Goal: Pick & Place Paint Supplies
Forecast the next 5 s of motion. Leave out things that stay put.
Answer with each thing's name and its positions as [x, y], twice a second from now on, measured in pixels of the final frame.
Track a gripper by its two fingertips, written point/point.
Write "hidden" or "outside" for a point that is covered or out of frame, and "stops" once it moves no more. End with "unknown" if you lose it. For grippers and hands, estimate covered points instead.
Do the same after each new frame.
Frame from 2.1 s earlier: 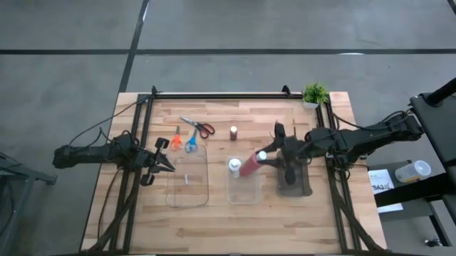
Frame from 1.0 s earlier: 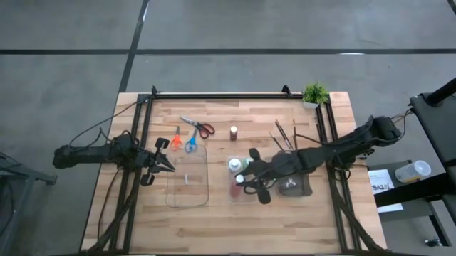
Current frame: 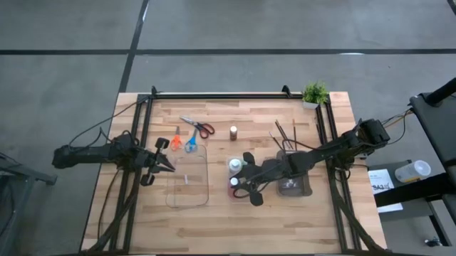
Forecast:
robot's right gripper: [231, 186]/[230, 180] [232, 186]/[231, 180] [230, 185]/[230, 178] [232, 186]/[232, 180] [230, 189]/[230, 182] [229, 188]/[230, 182] [229, 189]/[230, 182] [229, 190]/[230, 181] [232, 189]/[231, 180] [240, 155]/[240, 146] [235, 133]/[235, 125]

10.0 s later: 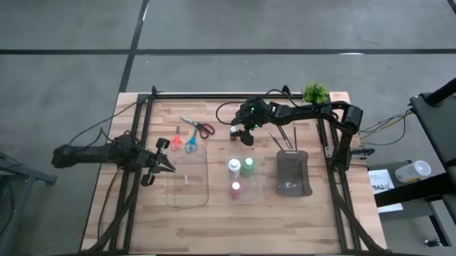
small brown paint bottle: [234, 133] [234, 133] [233, 134] [232, 132] [236, 117] [250, 133] [256, 166] [251, 183] stops
robot's right gripper: [230, 135]/[231, 126] [230, 133]/[230, 128] [230, 133]/[230, 129] [229, 131]/[229, 127] [235, 117]/[235, 111] [252, 134]/[252, 127] [256, 169]/[256, 162] [248, 183]/[249, 177] [247, 185]/[247, 179] [249, 185]/[250, 179] [249, 187]/[250, 181]

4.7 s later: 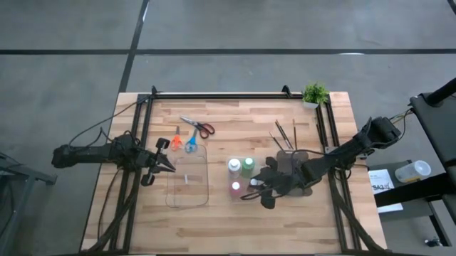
robot's right gripper: [250, 185]/[251, 180] [248, 187]/[249, 181] [246, 188]/[247, 183] [246, 189]/[247, 182] [247, 188]/[248, 180] [256, 179]/[257, 171] [270, 153]/[274, 146] [274, 133]/[279, 129] [275, 131]/[280, 126] [270, 130]/[274, 125] [272, 137]/[276, 132]

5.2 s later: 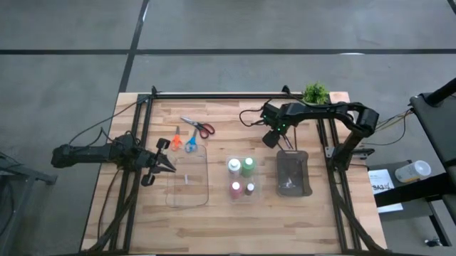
thin black paintbrush: [278, 143] [278, 143] [278, 144] [279, 142] [279, 142] [278, 140] [275, 135] [276, 134] [287, 157] [292, 175] [293, 181]
robot's right gripper: [272, 138]/[276, 133] [271, 137]/[276, 133] [271, 139]/[275, 134] [271, 138]/[271, 138] [271, 138]/[271, 138] [270, 137]/[270, 137] [266, 129]/[267, 129] [266, 124]/[266, 124] [278, 145]/[278, 145] [287, 164]/[287, 164] [289, 170]/[289, 170]

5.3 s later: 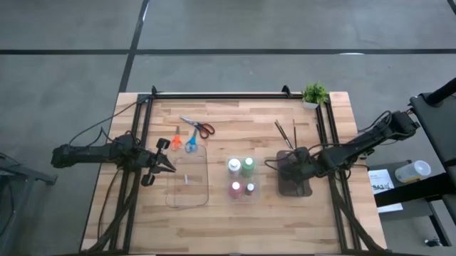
robot's right gripper: [290, 170]/[291, 170] [291, 170]/[291, 170] [291, 171]/[291, 171] [288, 171]/[292, 171] [288, 170]/[292, 169] [295, 154]/[300, 152] [296, 132]/[301, 131] [294, 127]/[299, 126] stops

